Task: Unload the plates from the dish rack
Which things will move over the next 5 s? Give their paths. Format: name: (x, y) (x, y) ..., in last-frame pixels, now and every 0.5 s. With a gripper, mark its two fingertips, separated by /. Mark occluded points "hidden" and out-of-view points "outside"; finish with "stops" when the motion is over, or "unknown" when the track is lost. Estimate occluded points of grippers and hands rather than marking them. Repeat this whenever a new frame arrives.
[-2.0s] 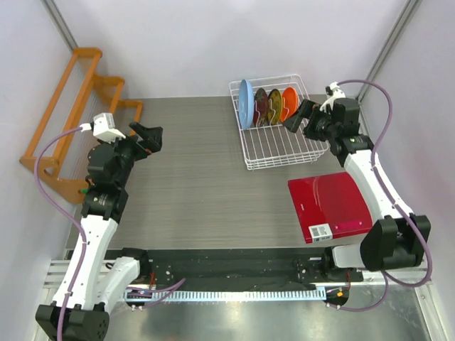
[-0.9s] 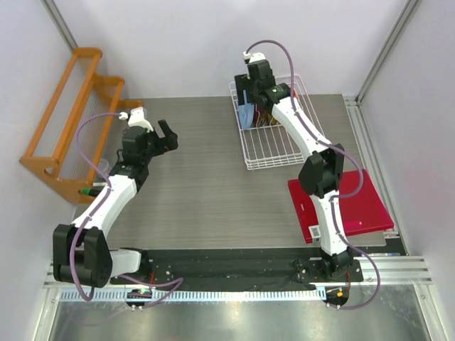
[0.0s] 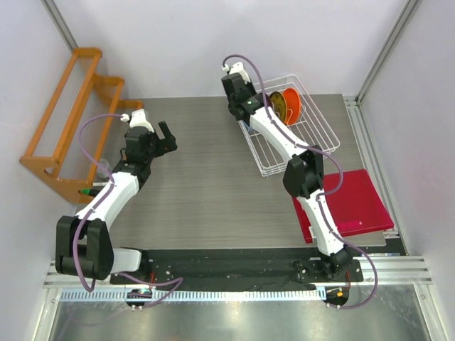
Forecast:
light blue plate: (248, 107) (246, 107) (238, 93) (213, 138) (209, 135) (200, 144) (188, 157) (187, 168) stops
robot's left gripper: (151, 144)/(174, 138) (153, 146)/(175, 139) (166, 139)/(186, 133) (181, 138)/(195, 132) (184, 139)/(193, 135) (188, 140)/(188, 140) (166, 159)/(167, 159) (161, 173)/(166, 170) (151, 176)/(170, 164) (151, 167)/(171, 156) (155, 162)/(175, 151)
robot's right gripper: (255, 97)/(256, 96) (255, 91)/(257, 91) (257, 89)/(260, 89) (232, 132)/(234, 132) (231, 129)/(233, 128) (225, 129)/(242, 129) (264, 99)/(284, 101) (263, 106)/(278, 106) (264, 106)/(274, 105) (267, 108)/(267, 108) (269, 103)/(270, 103)

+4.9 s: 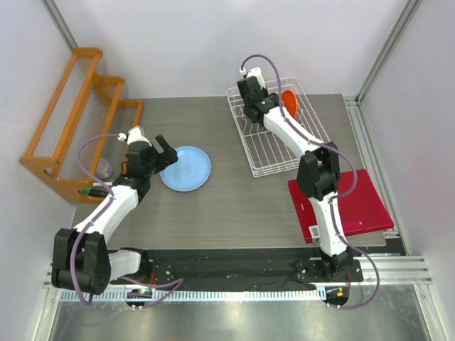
red floral plate: (260, 111) (263, 100) (230, 137) (217, 140) (211, 141) (205, 148) (188, 160) (186, 164) (188, 167) (187, 170) (186, 170)
robot's left gripper: (154, 162)/(175, 151) (166, 156)/(185, 147) (185, 148)/(199, 142) (196, 147)/(201, 143) (197, 143)/(198, 143) (189, 148)/(189, 148) (173, 160)/(174, 160) (171, 164)/(173, 163) (165, 167)/(175, 162) (160, 162)/(177, 155) (160, 160)/(177, 152)
robot's right gripper: (267, 105)/(269, 105) (274, 97)/(276, 97) (242, 134)/(243, 134) (228, 137)/(228, 137) (223, 138)/(224, 139) (221, 137)/(232, 140) (241, 121)/(254, 123) (259, 104)/(274, 106) (271, 110)/(287, 111) (274, 105)/(286, 105) (280, 106)/(281, 105)

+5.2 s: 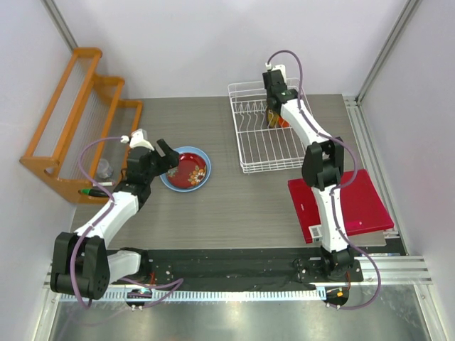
yellow patterned plate: (273, 109) hidden (251, 110) (222, 132) (213, 141) (197, 147) (187, 164) (189, 167) stops
robot's left gripper: (160, 161)/(177, 153) (163, 157)/(183, 150) (183, 149)/(198, 143) (195, 146)/(206, 141) (201, 140)/(202, 140) (186, 145)/(186, 145) (176, 163)/(176, 162) (169, 170)/(182, 164) (162, 167)/(180, 159) (164, 162)/(184, 154) (166, 161)/(186, 154)
robot's right gripper: (279, 105)/(280, 105) (288, 91)/(289, 91) (254, 118)/(255, 118) (230, 134)/(231, 134) (224, 139)/(225, 140) (237, 129)/(246, 131) (261, 113)/(271, 116) (276, 106)/(287, 109) (290, 101)/(300, 102) (289, 105)/(299, 106) (295, 105)/(296, 105)

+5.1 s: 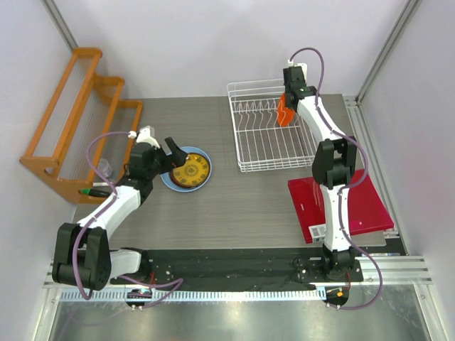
orange plate: (287, 109) (286, 103) (270, 109) (237, 132) (222, 141) (209, 146) (195, 154) (189, 164) (189, 167) stops
robot's left gripper: (166, 160)/(186, 153) (168, 159)/(188, 152) (175, 156)/(193, 149) (192, 151)/(206, 147) (200, 152)/(212, 149) (201, 144)/(202, 144) (182, 155)/(183, 155) (178, 164)/(179, 164) (172, 171)/(186, 165) (164, 165)/(186, 158) (151, 148)/(175, 142)
robot's right gripper: (295, 105)/(296, 105) (296, 93)/(296, 93) (290, 98)/(291, 98) (251, 133)/(252, 133) (232, 141)/(232, 141) (227, 141)/(233, 142) (232, 140)/(247, 141) (236, 142)/(251, 144) (239, 144)/(254, 145) (251, 144)/(268, 146) (283, 155)/(308, 157)

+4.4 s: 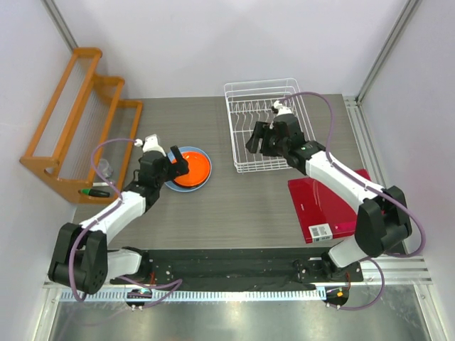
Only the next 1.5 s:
robot's left gripper: (165, 168)/(186, 161) (152, 149)/(176, 142) (146, 153)/(171, 147) (144, 156)/(169, 150)
robot's right gripper: (248, 145)/(264, 147) (279, 149)/(304, 152) (290, 155)/(315, 157) (291, 155)/(316, 157)

